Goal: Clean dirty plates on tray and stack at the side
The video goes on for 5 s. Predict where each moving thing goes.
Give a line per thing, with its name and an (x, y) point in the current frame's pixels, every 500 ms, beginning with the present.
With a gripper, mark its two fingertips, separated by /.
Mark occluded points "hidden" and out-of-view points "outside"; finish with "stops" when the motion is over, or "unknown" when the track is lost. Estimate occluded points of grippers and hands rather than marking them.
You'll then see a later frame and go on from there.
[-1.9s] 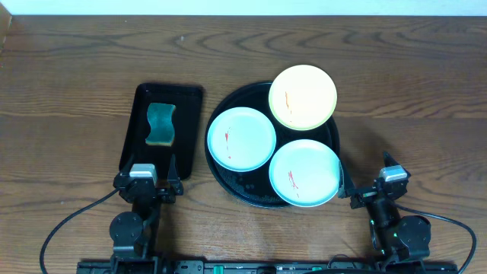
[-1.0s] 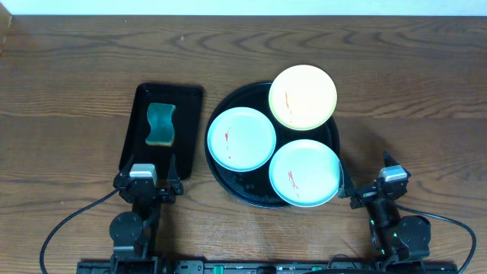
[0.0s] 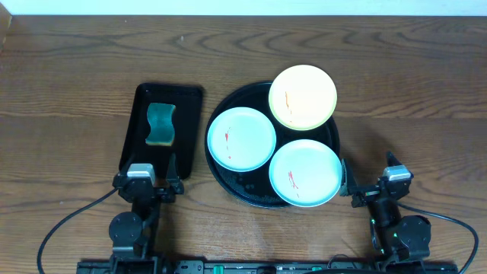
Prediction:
robot's left gripper: (136, 155)/(172, 154) (144, 143)/(179, 143) (139, 130)/(176, 127) (138, 120)/(180, 115) (127, 114)/(170, 108) (120, 117)/(163, 110) (129, 121)/(168, 115) (140, 117)/(171, 115) (143, 125)/(165, 122) (150, 126)/(167, 123) (155, 126)/(164, 125)
robot's right gripper: (345, 159)/(385, 153) (344, 155)/(385, 145) (333, 134)/(372, 123) (314, 105)/(347, 99) (292, 112)/(308, 111) (271, 128)/(279, 128) (272, 137)/(272, 137) stops

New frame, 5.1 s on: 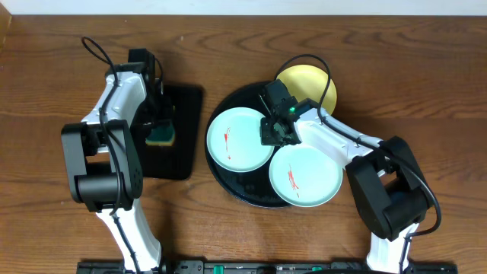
green and yellow sponge: (161, 124) (161, 126) (162, 107) (195, 113) (221, 133) (222, 135) (222, 135) (224, 136) stops
robot's left gripper: (156, 126)/(164, 125) (161, 125)/(162, 125) (161, 105)/(163, 105) (192, 111)/(194, 111) (216, 129)/(217, 129) (214, 130)/(224, 129) (209, 128)/(228, 131) (212, 126)/(231, 133) (218, 129)/(221, 130) (211, 127)/(229, 133) (210, 128)/(229, 134)

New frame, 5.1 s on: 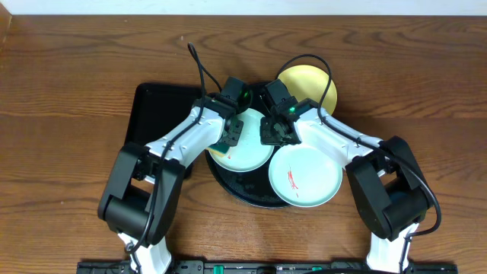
green and yellow sponge: (226, 136) (227, 137) (235, 139) (235, 132) (237, 135) (241, 147) (239, 131) (234, 125) (243, 142) (243, 145) (244, 148)
light blue plate: (306, 173) (306, 173) (306, 173) (302, 176) (301, 176) (303, 173) (291, 181) (296, 177) (304, 170) stops
yellow plate: (303, 97) (303, 97) (303, 97) (306, 100) (306, 100) (303, 98) (313, 108) (309, 105) (302, 97) stops
robot's left gripper: (213, 130)/(226, 134) (217, 133)/(220, 134) (233, 138)/(236, 137) (235, 131)/(238, 132) (227, 132)/(230, 132) (244, 153)/(247, 154) (236, 120)/(238, 121) (224, 122)/(226, 122) (253, 135)/(255, 135) (225, 122)/(227, 122) (240, 149)/(242, 150)

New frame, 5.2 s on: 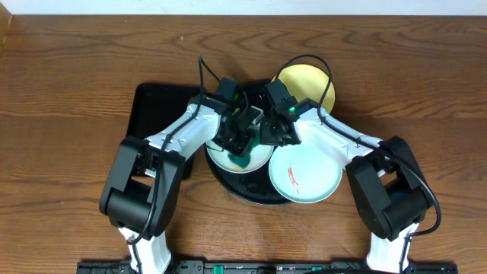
green and yellow sponge: (244, 149) (233, 126) (200, 113) (161, 121) stops
light blue plate: (240, 141) (239, 138) (239, 138) (239, 138) (251, 124) (256, 111) (262, 101) (285, 94) (319, 88) (389, 89) (393, 122)
robot's left gripper: (247, 150)/(249, 151) (227, 122)/(229, 122) (195, 108)/(198, 108) (156, 118)/(158, 117) stops
robot's right gripper: (272, 137)/(272, 137) (272, 137)/(272, 137) (270, 137)/(273, 137) (271, 136)/(271, 136) (278, 115)/(278, 115) (285, 104)/(285, 104) (280, 94)/(280, 94) (288, 93)/(288, 93) (336, 82)/(336, 82) (433, 101)/(433, 101) (425, 137)/(425, 137)

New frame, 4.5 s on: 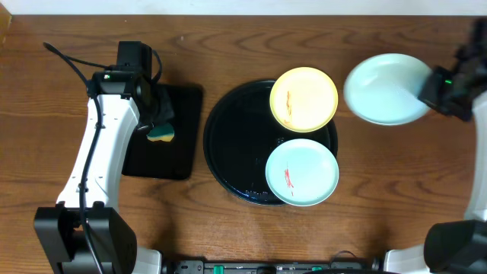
green and yellow sponge: (161, 122) (161, 122) (161, 122) (161, 121) (161, 121) (161, 120) (161, 120) (161, 120) (167, 120) (194, 133) (221, 147)
light blue plate: (389, 89) (393, 122) (376, 135) stops
light blue plate: (302, 172) (302, 172) (302, 172) (302, 172) (302, 172) (297, 175) (288, 178) (268, 146) (259, 162) stops
robot's left gripper: (155, 118)/(158, 117) (155, 118)/(158, 117) (155, 118)/(158, 117) (155, 118)/(158, 117) (155, 117)/(158, 116) (155, 117)/(158, 116) (155, 117)/(158, 116) (155, 117)/(158, 116) (165, 117)/(168, 116) (199, 122)/(202, 122) (230, 149)/(232, 149)
robot's right gripper: (433, 101)/(433, 101) (425, 137)/(425, 137) (400, 154)/(406, 159) (364, 134)/(375, 139) (333, 157)/(342, 160) (327, 170)/(330, 171) (321, 177)/(321, 177) (302, 142)/(302, 142) (291, 161)/(291, 161) stops

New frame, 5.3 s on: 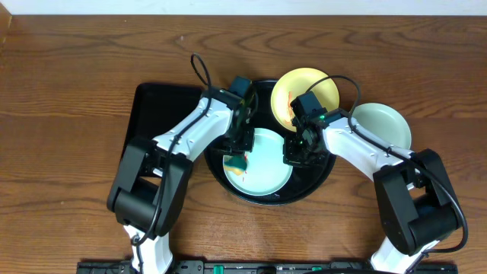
green and yellow sponge: (237, 155) (242, 152) (246, 150) (248, 152) (249, 151) (247, 149) (246, 150) (249, 148) (245, 147) (250, 152) (260, 160)
robot's left gripper: (238, 154)/(240, 154) (255, 159)/(257, 159) (250, 146)/(252, 146) (248, 154)/(251, 155) (252, 145)/(254, 146) (241, 153)/(243, 153) (246, 151)/(248, 150) (251, 147)/(253, 146) (238, 142)/(241, 141) (250, 149)/(252, 149) (260, 159)/(262, 159)

